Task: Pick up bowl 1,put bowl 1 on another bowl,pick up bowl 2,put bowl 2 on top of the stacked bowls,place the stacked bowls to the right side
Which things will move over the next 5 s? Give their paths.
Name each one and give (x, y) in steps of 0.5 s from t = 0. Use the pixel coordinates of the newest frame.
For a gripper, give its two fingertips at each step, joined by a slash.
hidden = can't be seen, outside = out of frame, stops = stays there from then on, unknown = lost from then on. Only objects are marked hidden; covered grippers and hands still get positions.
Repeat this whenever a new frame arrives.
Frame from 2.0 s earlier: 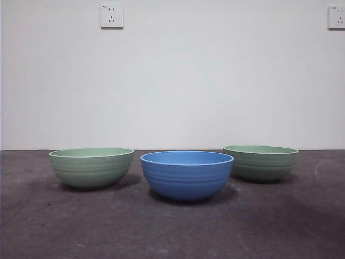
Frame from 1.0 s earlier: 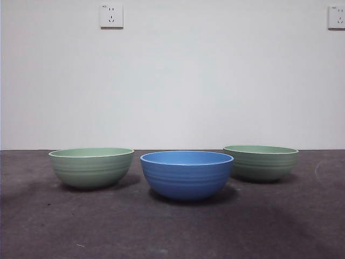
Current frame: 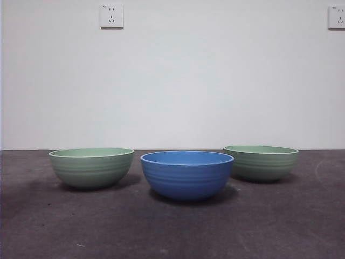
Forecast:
green bowl: (261, 163) (261, 163) (261, 163) (261, 163) (261, 163) (261, 163) (257, 154) (230, 121) (204, 134) (190, 158) (187, 161)
right gripper: outside outside outside (305, 50)/(343, 69) (281, 108)/(331, 125) (279, 145)/(311, 154) (286, 149)/(293, 151) (260, 115)/(266, 117) (235, 127)/(241, 129) (220, 136)/(231, 139) (213, 91)/(239, 101)

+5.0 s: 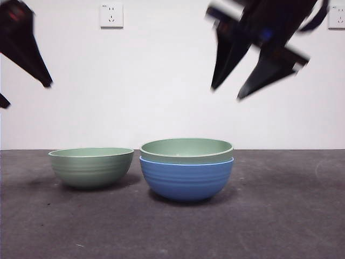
green bowl: (187, 161) (187, 161) (187, 161) (187, 161) (187, 161) (187, 161) (187, 161) (187, 161) (187, 161) (187, 162) (222, 138)
green bowl: (92, 168) (92, 168) (91, 168) (96, 154) (141, 115) (182, 128) (186, 150) (187, 152) (187, 152) (187, 153) (223, 129)
blue bowl: (187, 177) (187, 177) (187, 177) (187, 177) (187, 177) (187, 177) (187, 177) (187, 177) (187, 177) (187, 177) (222, 152)
left gripper: (8, 107)/(50, 86) (35, 148)/(78, 141) (47, 161)/(62, 157) (62, 149)/(66, 148) (105, 107)/(110, 106) (142, 121)/(151, 120) (137, 144)/(160, 140) (77, 42)/(109, 42) outside outside outside
right gripper: (213, 90)/(239, 99) (259, 0)/(288, 8) outside outside outside outside outside (211, 85)/(257, 104) (207, 136)/(248, 154) (211, 160)/(233, 171) (247, 135)/(262, 142)

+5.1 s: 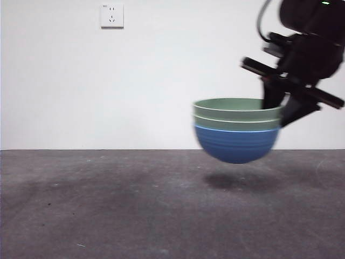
green bowl: (237, 128) (279, 150) (277, 156) stops
green bowl: (237, 119) (279, 139) (277, 147) stops
blue bowl: (237, 141) (280, 161) (277, 167) stops
right gripper: (261, 125)/(275, 132) (303, 145)/(318, 151) (299, 149)/(317, 155) (305, 116)/(325, 123) (343, 47)/(344, 59) outside outside outside outside outside outside

